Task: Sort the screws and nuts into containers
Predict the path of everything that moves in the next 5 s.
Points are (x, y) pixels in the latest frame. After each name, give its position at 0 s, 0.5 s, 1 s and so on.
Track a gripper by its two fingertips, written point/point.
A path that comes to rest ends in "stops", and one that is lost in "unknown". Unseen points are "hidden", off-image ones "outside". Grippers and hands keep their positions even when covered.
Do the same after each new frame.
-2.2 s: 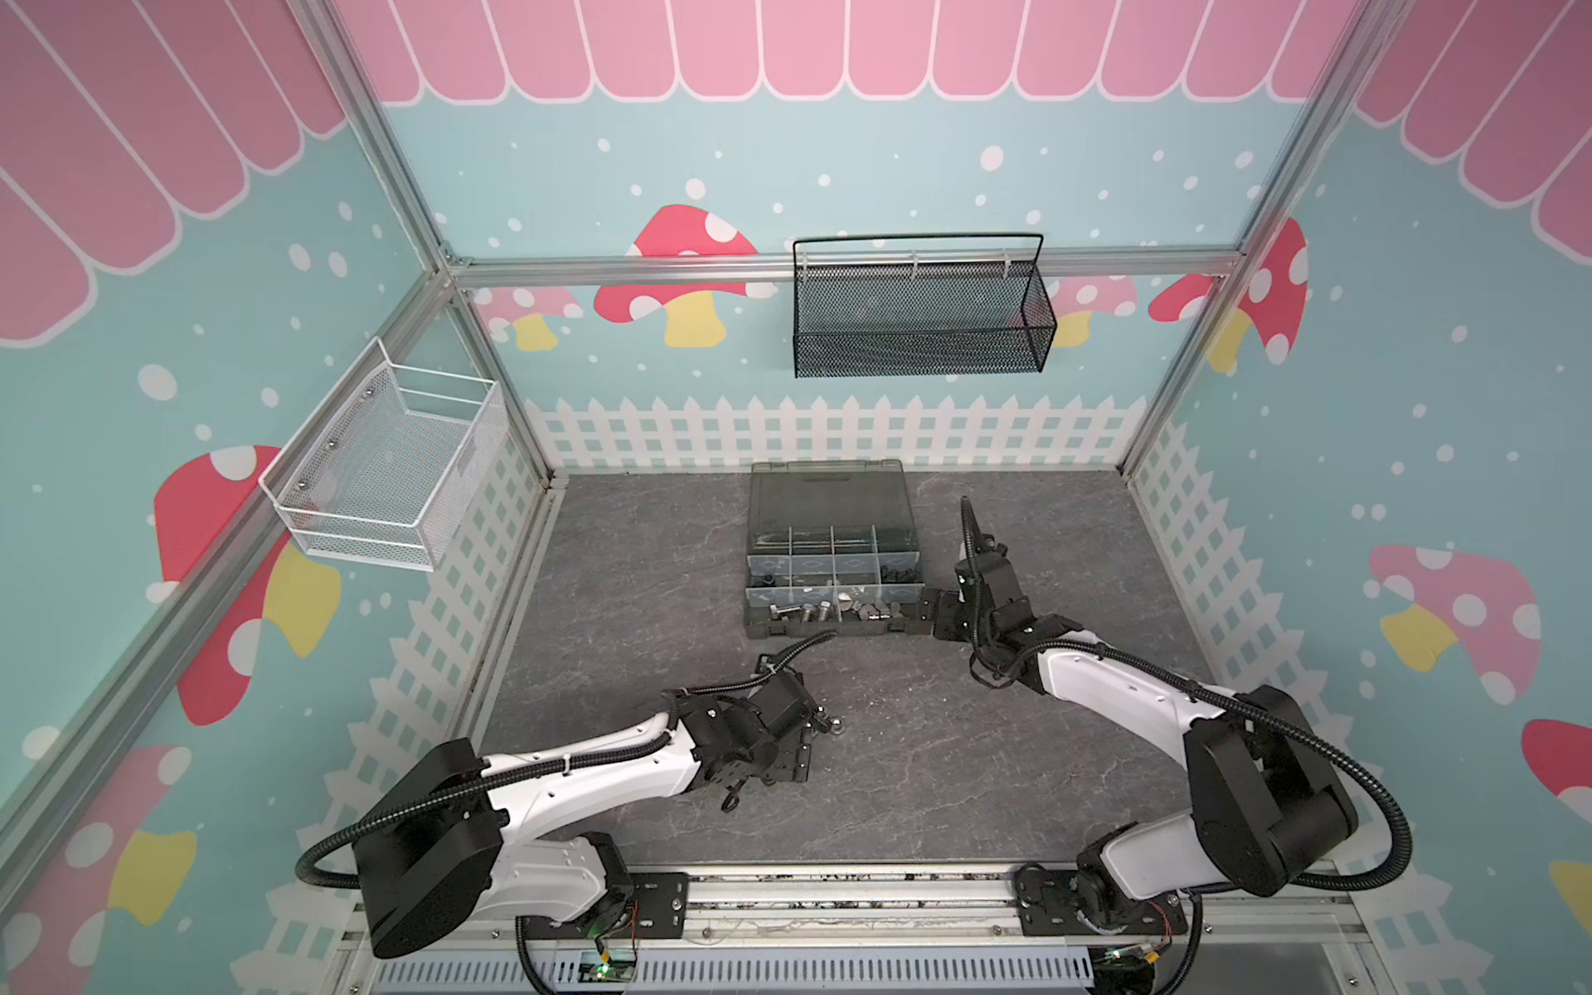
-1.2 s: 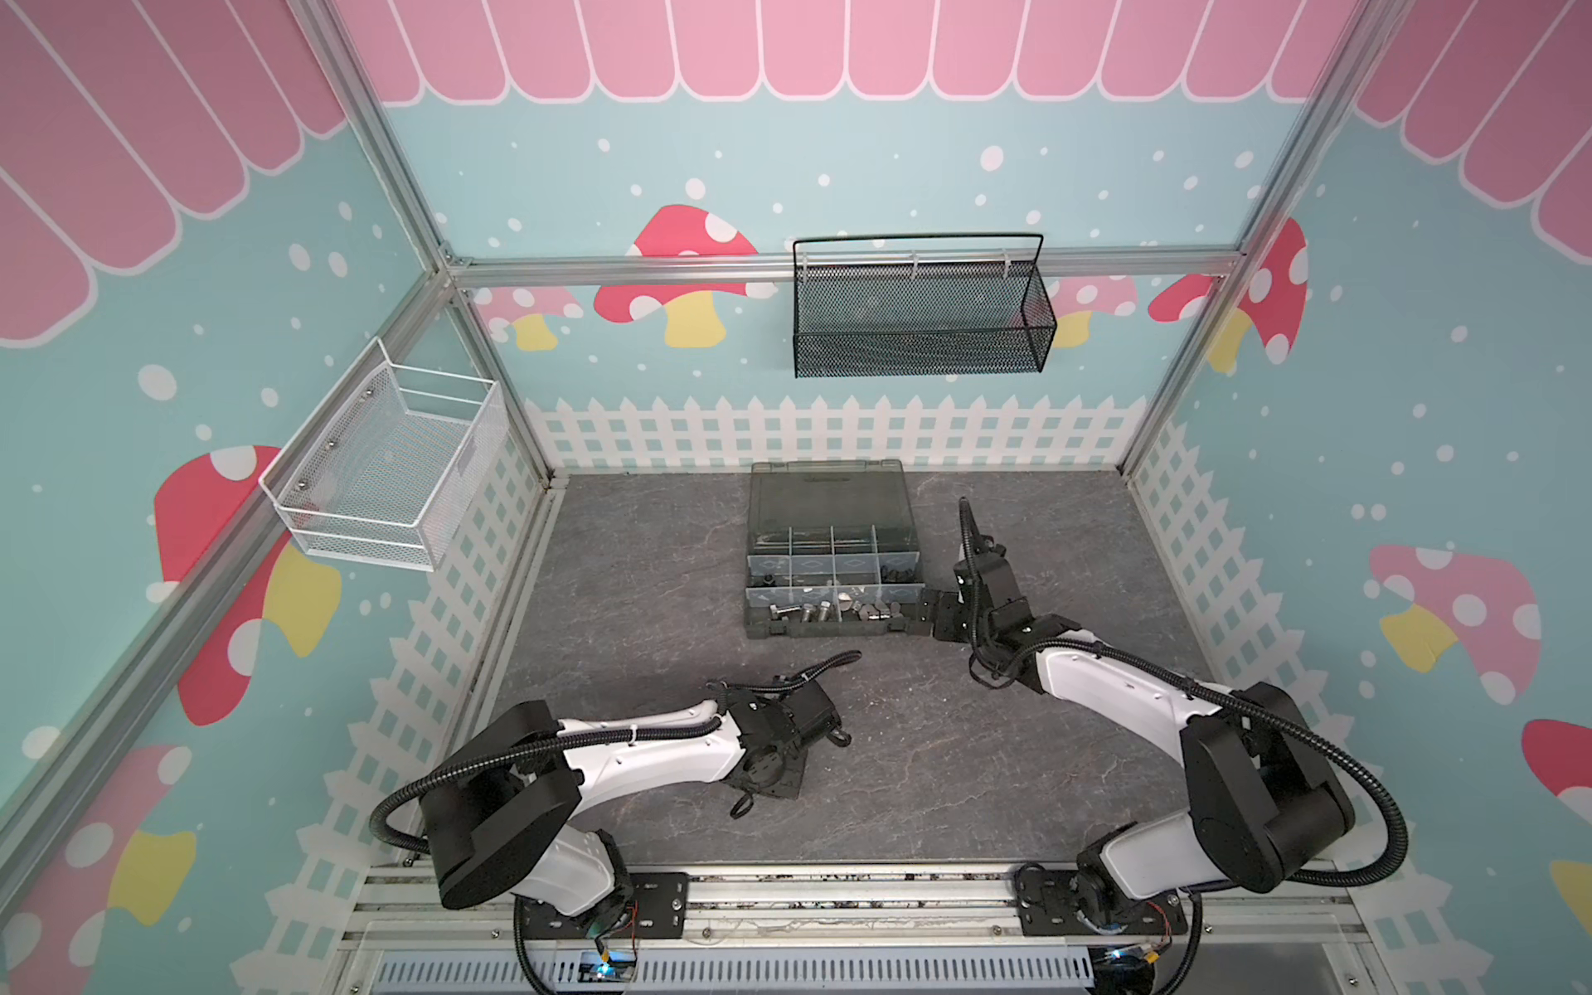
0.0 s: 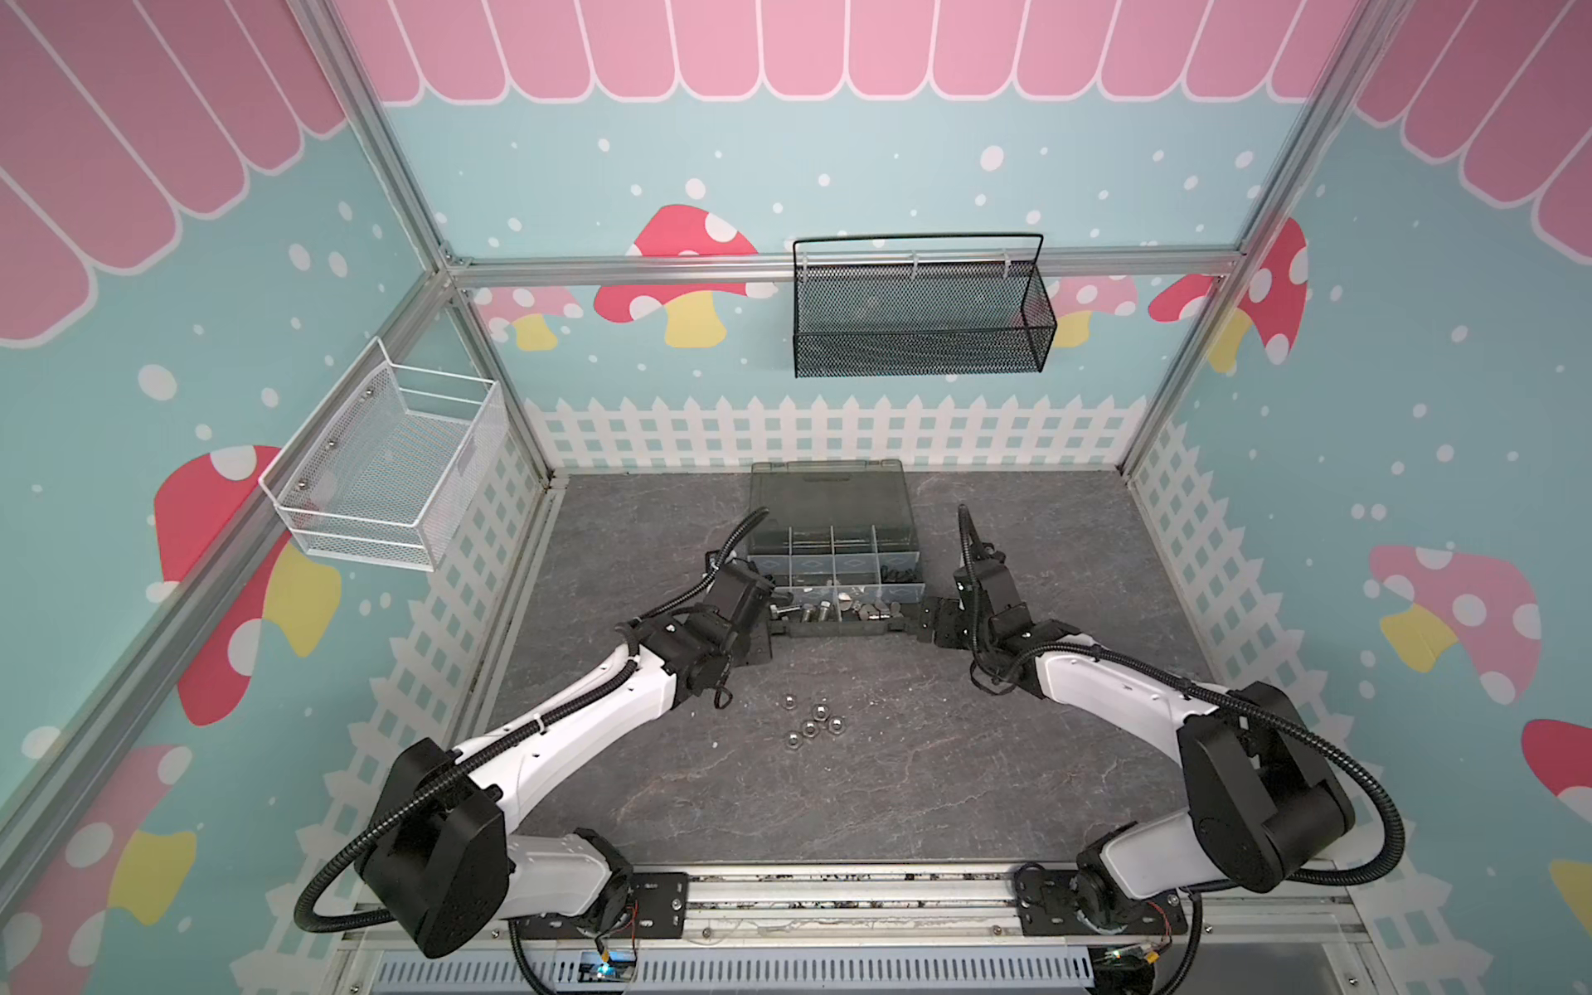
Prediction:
left gripper: (761, 657)/(764, 647) (770, 618)/(772, 608) (779, 580)/(781, 570) (771, 580)/(774, 569) (771, 582)/(774, 567) (764, 580)/(764, 562) (759, 592)/(754, 570) (740, 623)/(731, 596) (725, 648)/(715, 618) stops
right gripper: (938, 639)/(938, 607) (938, 639)/(938, 607) (938, 639)/(938, 607) (938, 639)/(938, 607) (938, 639)/(938, 607) (938, 639)/(938, 607) (938, 639)/(938, 607) (904, 658)/(901, 627) (863, 688)/(854, 659) (834, 736)/(819, 709) (836, 745)/(823, 720)

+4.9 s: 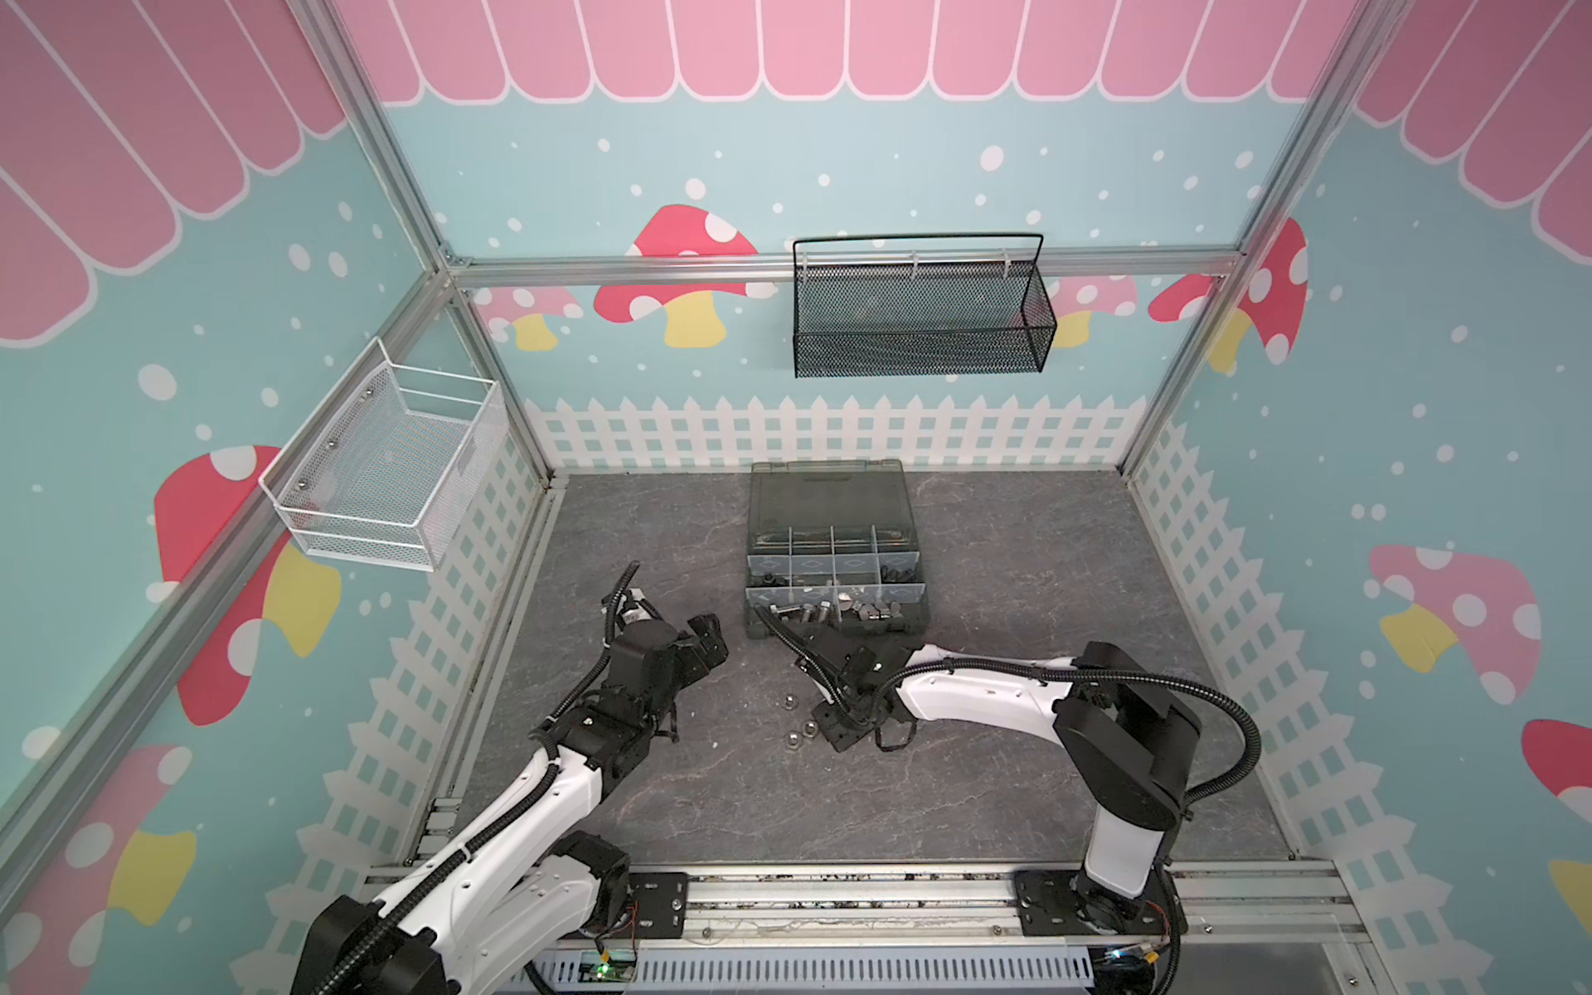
right gripper: (836, 744)/(823, 719) (834, 745)/(823, 724) (835, 745)/(825, 727) (838, 746)/(828, 729) (847, 712)/(838, 694) (856, 639)/(848, 622) (833, 608)/(825, 591) (816, 592)/(809, 577) stops

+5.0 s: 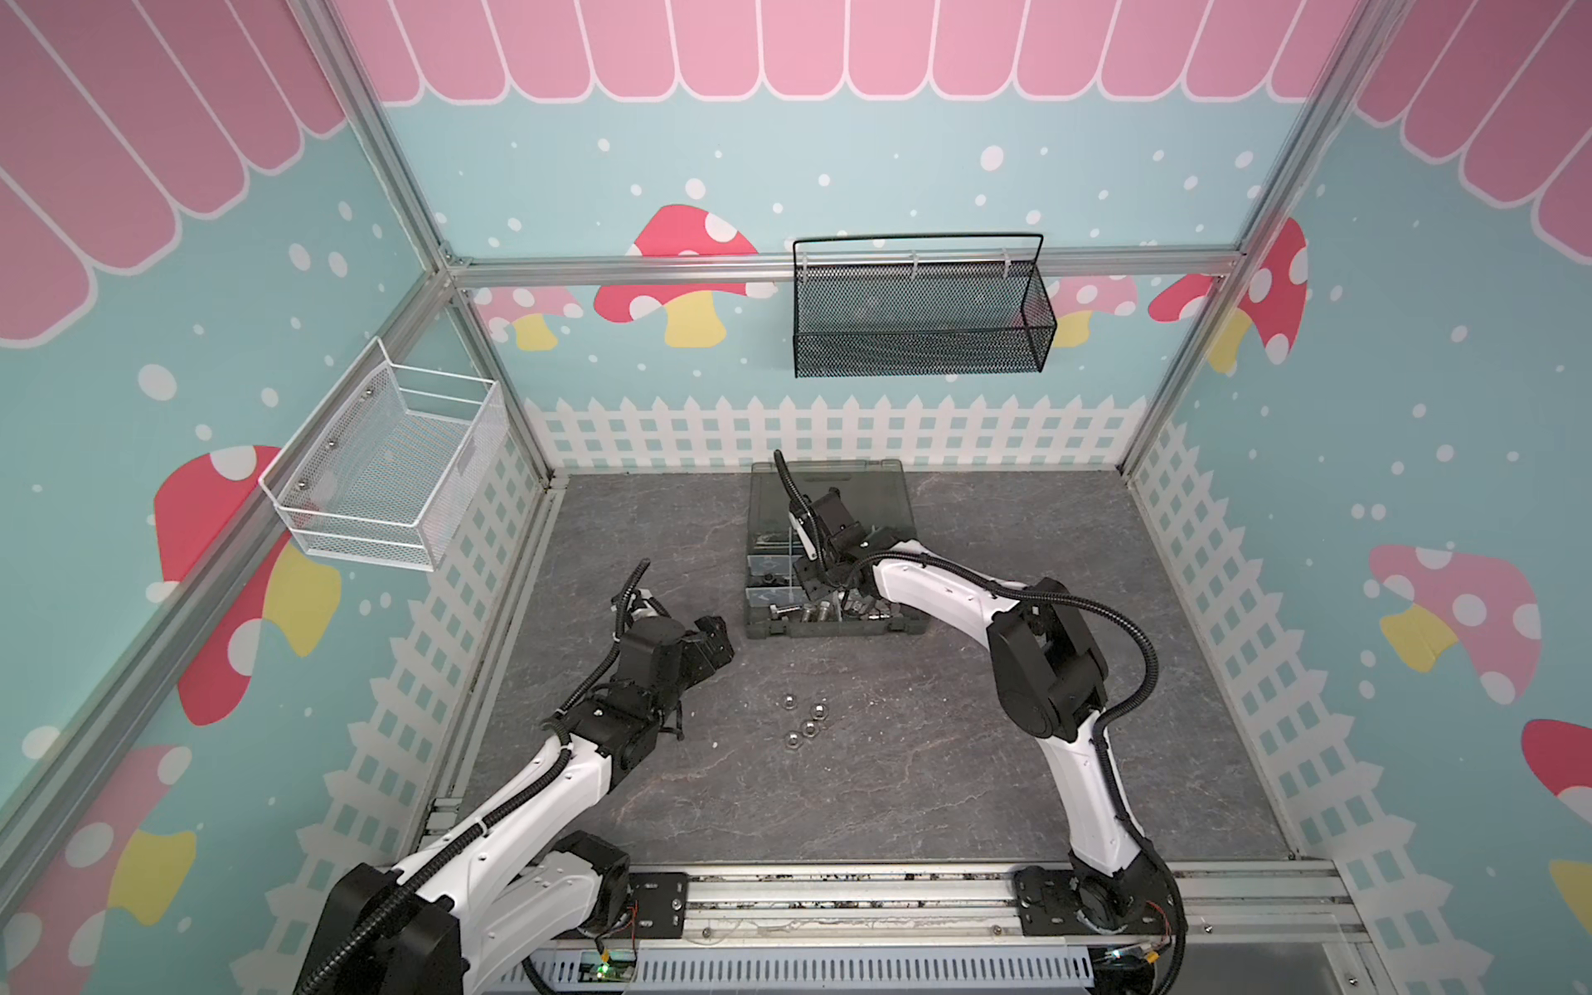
right gripper: (816, 592)/(803, 572) (833, 610)/(822, 589) (853, 657)/(843, 633) (859, 699)/(848, 673) (851, 720)/(838, 693) (843, 735)/(828, 710) (831, 739)/(817, 714) (823, 728)/(811, 707) (821, 725)/(811, 710) (832, 714)/(822, 699) (843, 677)/(834, 662)

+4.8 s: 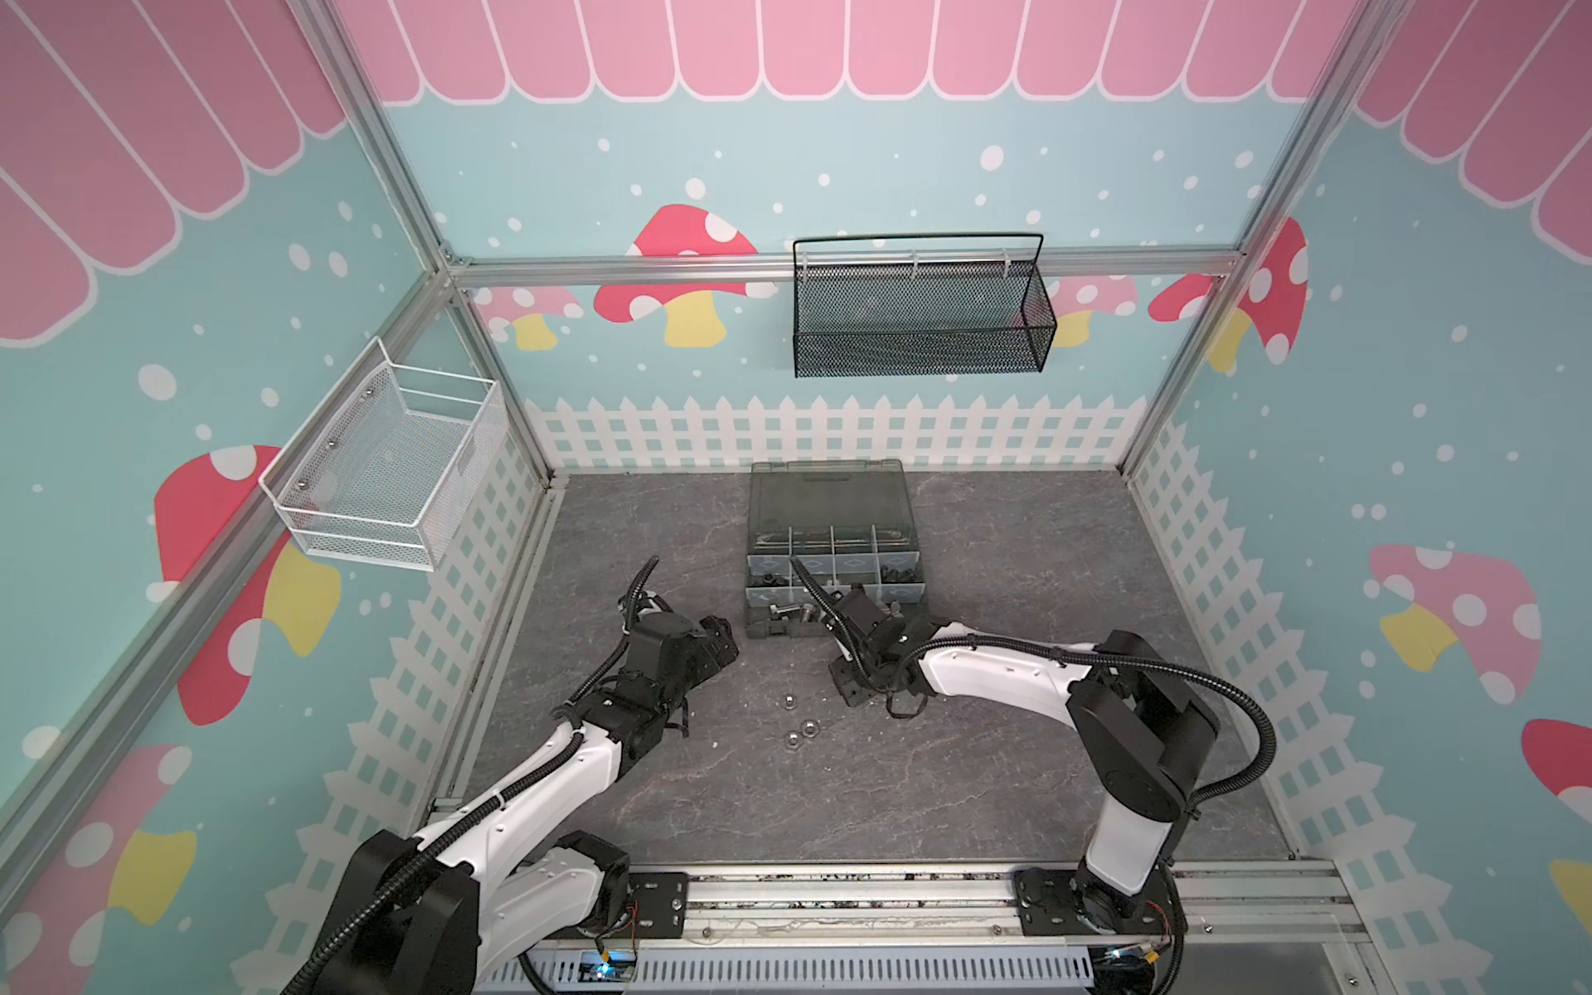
right gripper: (848, 696)/(838, 682) (836, 647)/(827, 632) (823, 597)/(816, 582) (816, 595)/(807, 580) (814, 595)/(803, 578) (815, 597)/(801, 576) (822, 600)/(807, 578) (830, 623)/(815, 598) (821, 676)/(804, 649) (804, 714)/(787, 688) (792, 722)/(777, 699)

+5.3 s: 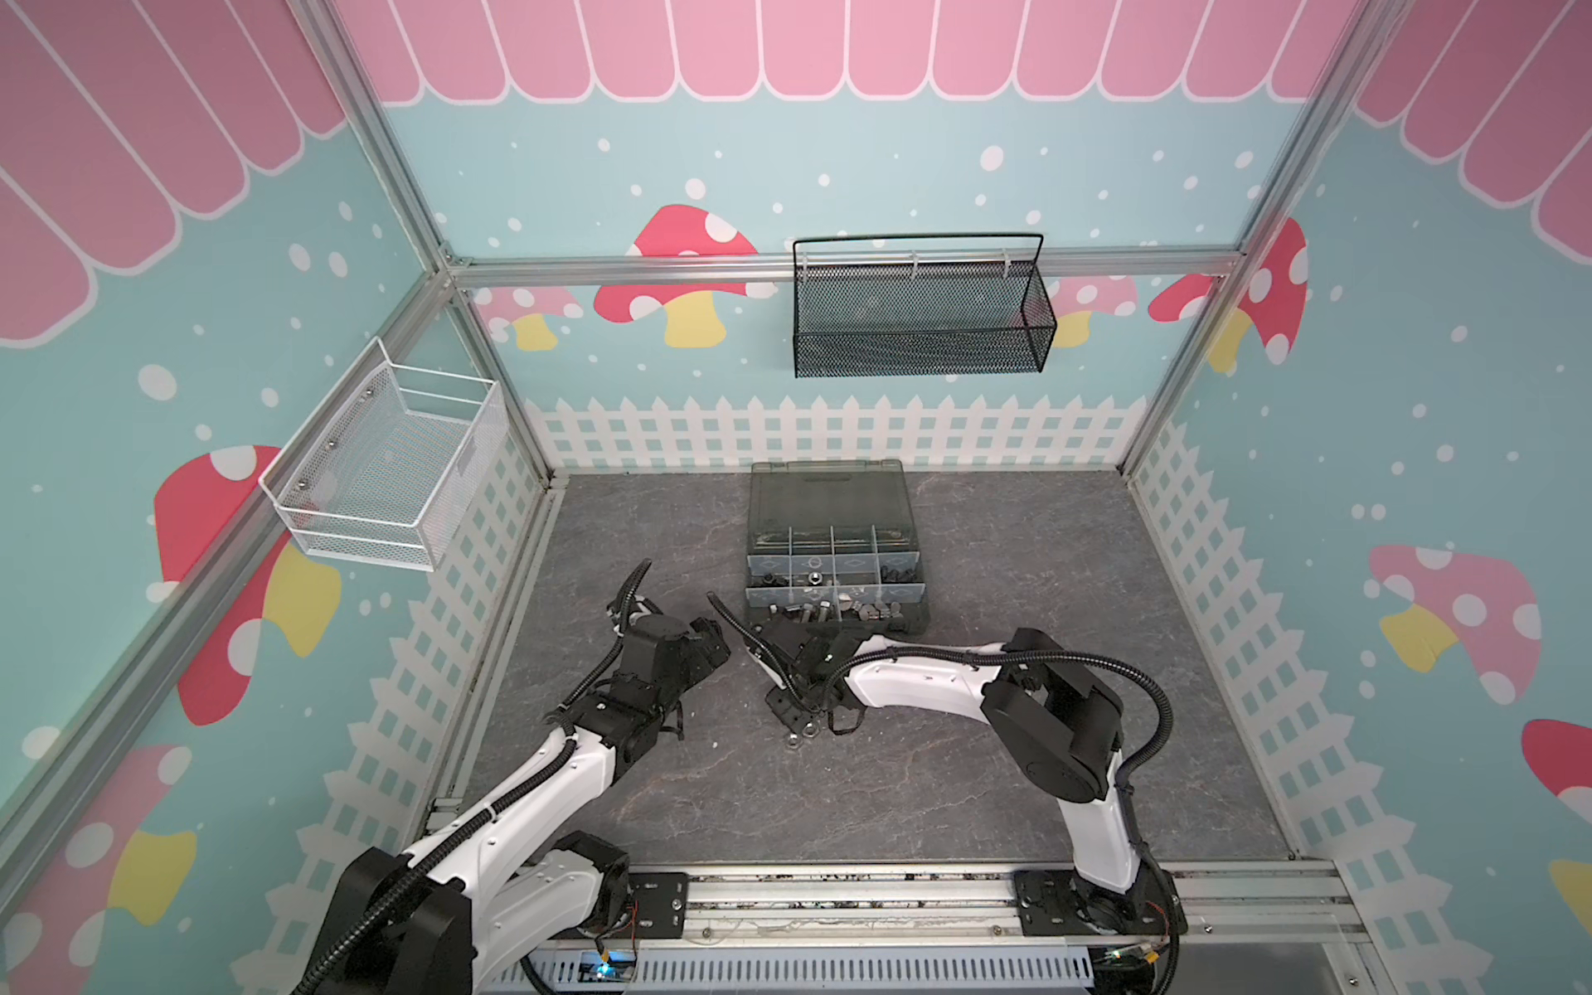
right gripper: (789, 719)/(776, 699) (789, 720)/(779, 705) (791, 723)/(781, 708) (797, 730)/(787, 715) (803, 715)/(794, 700) (819, 645)/(811, 630) (818, 595)/(810, 580) (812, 586)/(804, 571) (811, 587)/(803, 572) (813, 590)/(802, 570) (823, 625)/(809, 603)

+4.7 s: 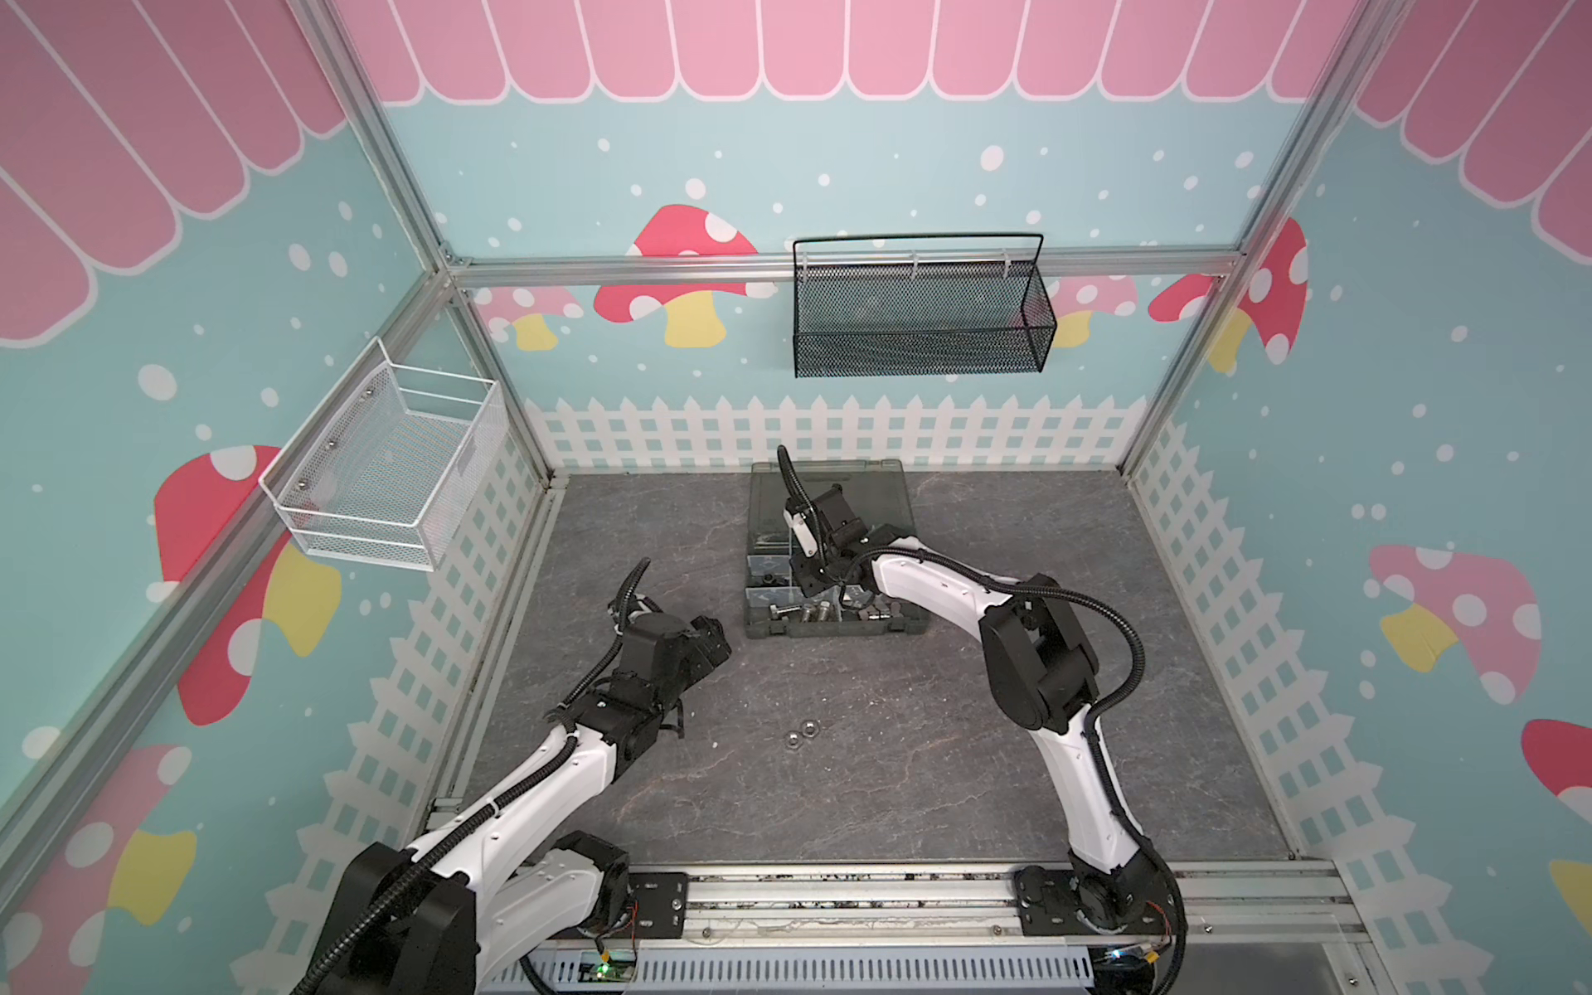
right gripper: (813, 592)/(801, 570) (828, 642)/(813, 619) (824, 723)/(805, 698) (819, 755)/(797, 730) (816, 757)/(794, 734) (811, 751)/(796, 736) (811, 751)/(796, 736) (825, 688)/(812, 673) (839, 609)/(826, 594) (827, 596)/(815, 581) (818, 586)/(806, 571)

